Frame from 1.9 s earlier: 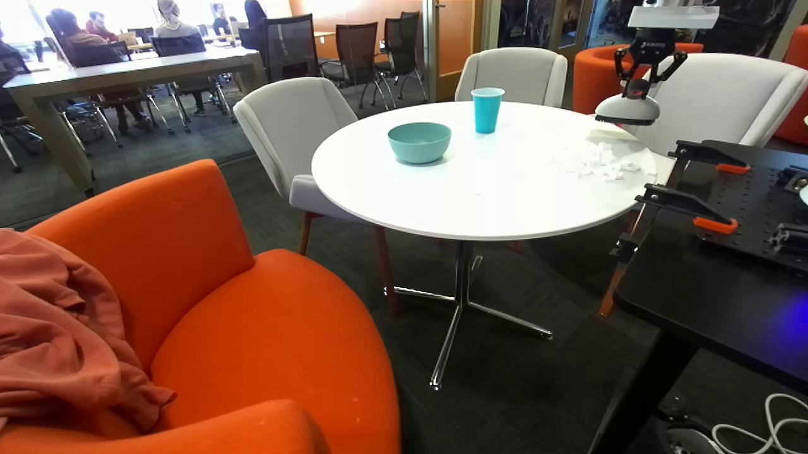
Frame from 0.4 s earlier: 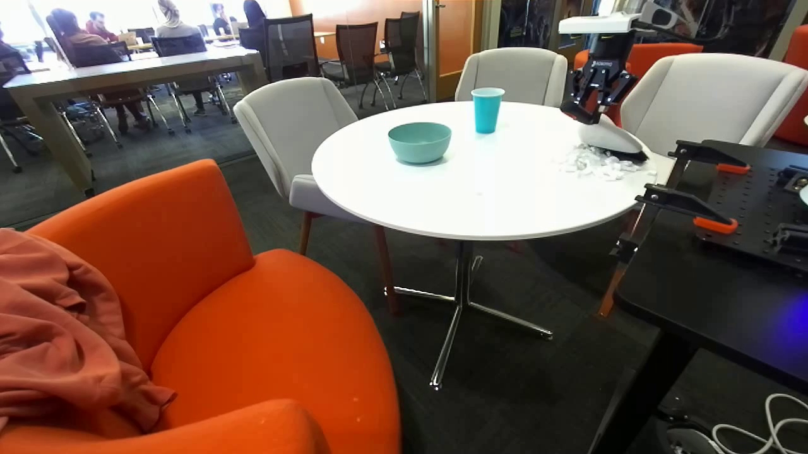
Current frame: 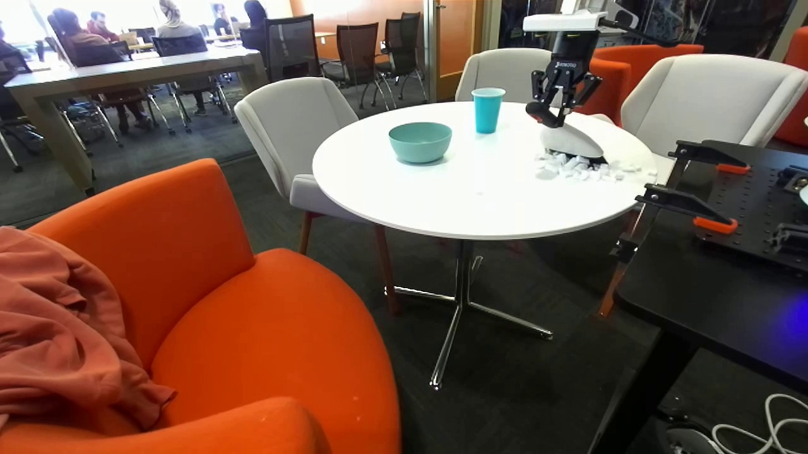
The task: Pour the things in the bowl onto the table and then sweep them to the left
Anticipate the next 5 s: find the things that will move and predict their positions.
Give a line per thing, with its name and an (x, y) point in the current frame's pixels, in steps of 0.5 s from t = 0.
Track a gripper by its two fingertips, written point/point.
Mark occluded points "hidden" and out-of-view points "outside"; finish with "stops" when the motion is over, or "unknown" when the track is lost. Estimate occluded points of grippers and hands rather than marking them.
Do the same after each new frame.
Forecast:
white hand brush with black and red handle: (568, 135) (539, 138) (544, 125) (564, 113) (583, 102) (582, 110) (568, 121) (537, 133) (531, 136) (550, 124) (585, 124)
pile of small white scraps: (588, 166) (578, 170) (577, 170) (577, 170) (577, 170) (577, 170) (577, 170) (572, 171) stops
gripper: (559, 126)/(544, 123) (531, 128)/(515, 125) (542, 106)/(526, 102) (578, 85)/(563, 80) (598, 75)/(583, 69) (587, 92)/(572, 88) (567, 109)/(553, 106) (538, 127)/(522, 124) (532, 130)/(515, 127) (557, 107)/(540, 103) (590, 102)/(574, 97)

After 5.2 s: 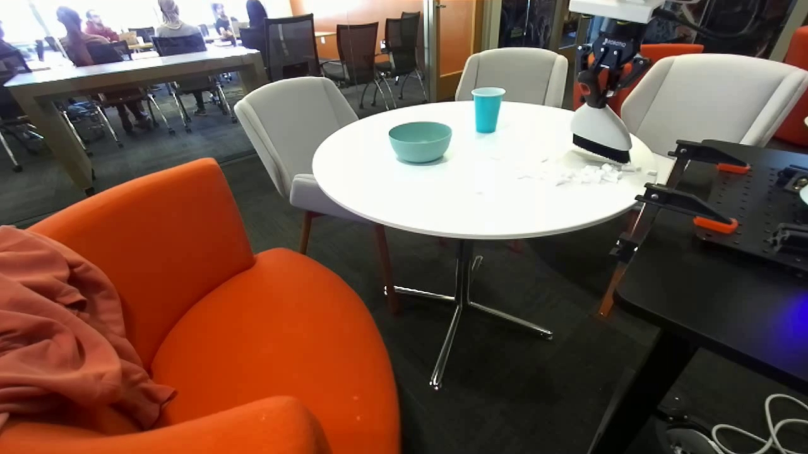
white hand brush with black and red handle: (600, 126) (625, 121) (635, 116) (642, 114) (653, 117) (653, 122) (635, 126) (605, 128) (575, 129) (558, 120) (583, 99)
gripper: (600, 107)/(584, 101) (617, 103)/(603, 98) (617, 93)/(602, 89) (627, 94)/(610, 92) (637, 94)/(620, 93) (639, 99)/(623, 98) (623, 108)/(609, 105) (595, 106)/(582, 104) (559, 103)/(547, 100) (548, 97)/(535, 92) (577, 80)/(562, 74)

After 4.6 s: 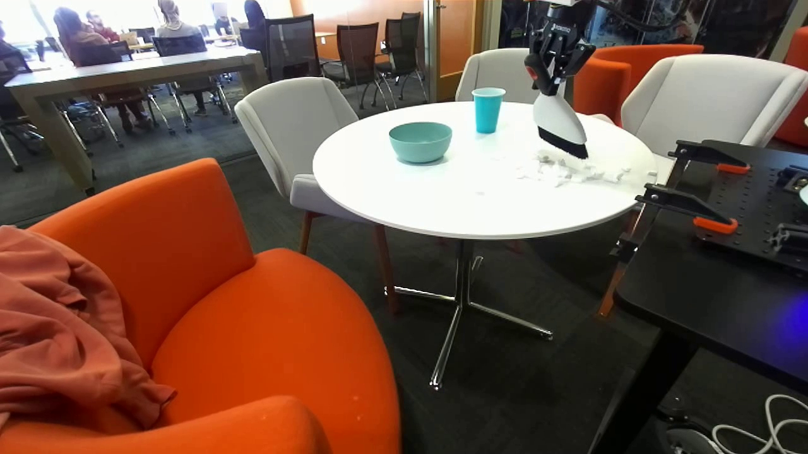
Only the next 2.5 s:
white hand brush with black and red handle: (557, 117) (589, 95) (596, 92) (589, 110) (582, 123) (577, 131)
gripper: (549, 94)/(537, 89) (587, 76)/(572, 70) (606, 73)/(591, 70) (591, 108)/(576, 106) (580, 140)/(566, 139) (575, 133)/(547, 127)

